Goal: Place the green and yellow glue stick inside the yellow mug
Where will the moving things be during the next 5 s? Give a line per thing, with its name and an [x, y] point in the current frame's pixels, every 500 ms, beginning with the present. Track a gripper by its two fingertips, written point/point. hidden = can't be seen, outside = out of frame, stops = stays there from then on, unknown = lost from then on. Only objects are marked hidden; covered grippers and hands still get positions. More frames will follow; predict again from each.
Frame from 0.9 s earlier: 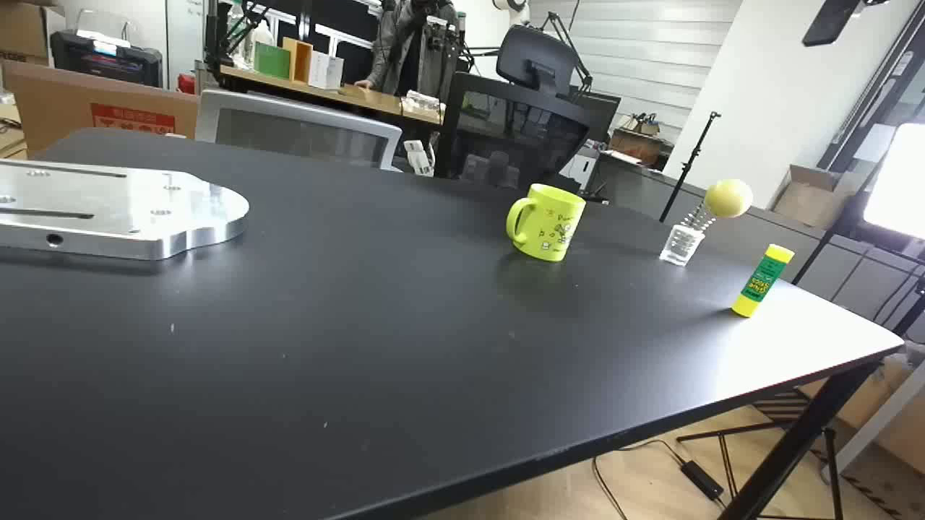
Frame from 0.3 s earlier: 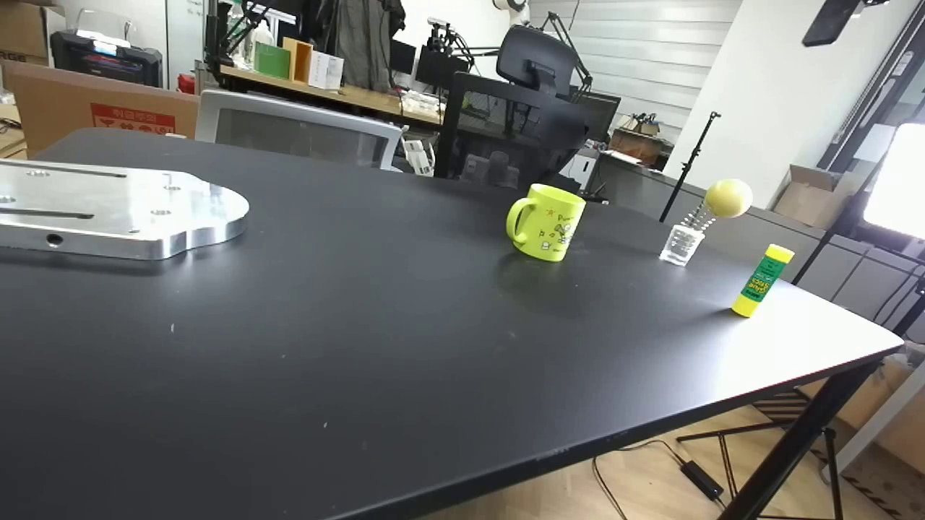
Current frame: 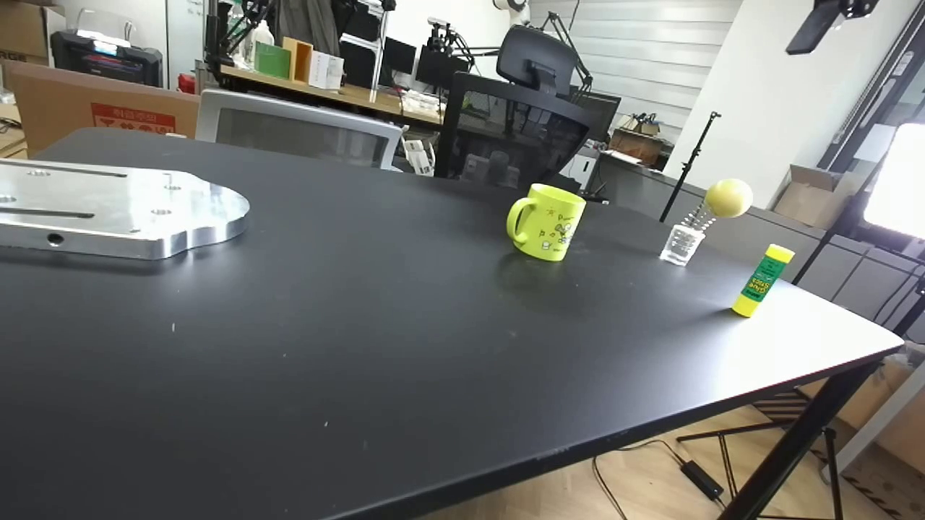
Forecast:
gripper: [794, 50]/outside [786, 103]/[732, 66] [843, 171]/[776, 150] [843, 210]/[776, 186] [837, 241]/[773, 215] [860, 262]/[796, 235] [860, 263]/[797, 236] [847, 265]/[786, 240] [824, 265]/[766, 242] [814, 264]/[758, 242] [801, 272]/[760, 256]

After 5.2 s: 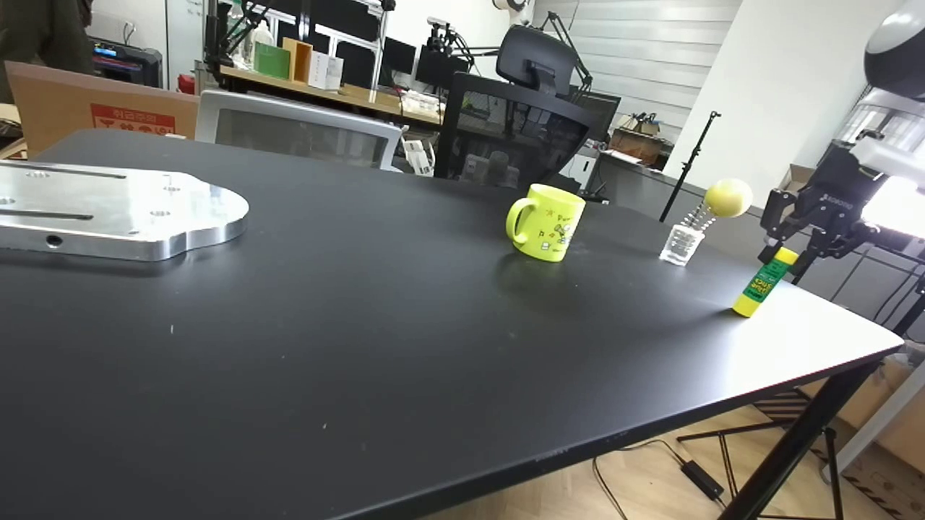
green and yellow glue stick: [766, 282] [777, 280] [841, 250] [860, 249] [879, 248] [856, 231] [747, 184] [653, 150] [601, 155] [577, 183] [559, 205]
gripper: [793, 273]/[763, 261] [793, 268]/[773, 260] [862, 236]/[841, 227] outside/[903, 221] [922, 232]/[900, 223] [896, 222]/[874, 214] [772, 170]/[754, 164] [663, 131]/[647, 124] [612, 134]/[597, 126] [589, 173]/[574, 167] [589, 181]/[562, 171]

